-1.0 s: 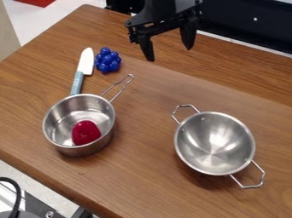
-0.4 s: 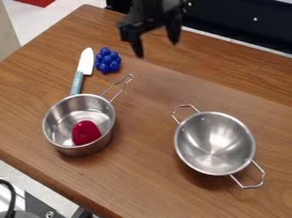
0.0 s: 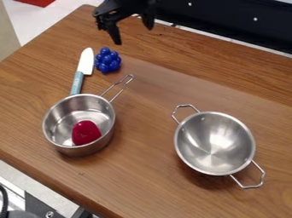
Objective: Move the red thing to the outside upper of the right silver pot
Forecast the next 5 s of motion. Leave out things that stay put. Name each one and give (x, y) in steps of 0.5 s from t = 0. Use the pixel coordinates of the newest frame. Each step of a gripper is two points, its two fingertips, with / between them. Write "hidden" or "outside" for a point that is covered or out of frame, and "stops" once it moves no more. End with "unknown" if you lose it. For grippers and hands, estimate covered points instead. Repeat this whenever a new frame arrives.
red toy food: (86, 134) (86, 134) (86, 134) (86, 134) (86, 134) (83, 135) (81, 134) (78, 136) (80, 139) (85, 127) (95, 96)
black robot gripper: (119, 44)/(150, 30) (110, 55)/(144, 41) (78, 70)/(119, 59) (60, 107)/(101, 104) (54, 116)/(94, 117) (51, 123)/(90, 127) (53, 126)/(92, 131) (57, 138)/(96, 140) (63, 141)/(100, 142) (68, 129)/(103, 132) (76, 102)/(115, 100)

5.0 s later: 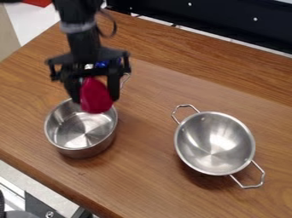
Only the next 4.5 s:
red toy food: (95, 96) (130, 82) (190, 70) (246, 75) (280, 105) (272, 110) (266, 118) (262, 121) (261, 121) (260, 121)
black robot gripper: (76, 102)/(115, 100) (112, 91)/(149, 84) (172, 81)/(206, 70) (228, 85)/(259, 72) (260, 112)/(290, 99) (253, 117)/(285, 105) (247, 126)/(281, 115) (241, 122)/(274, 111) (234, 110)/(267, 98) (228, 100)/(261, 88)

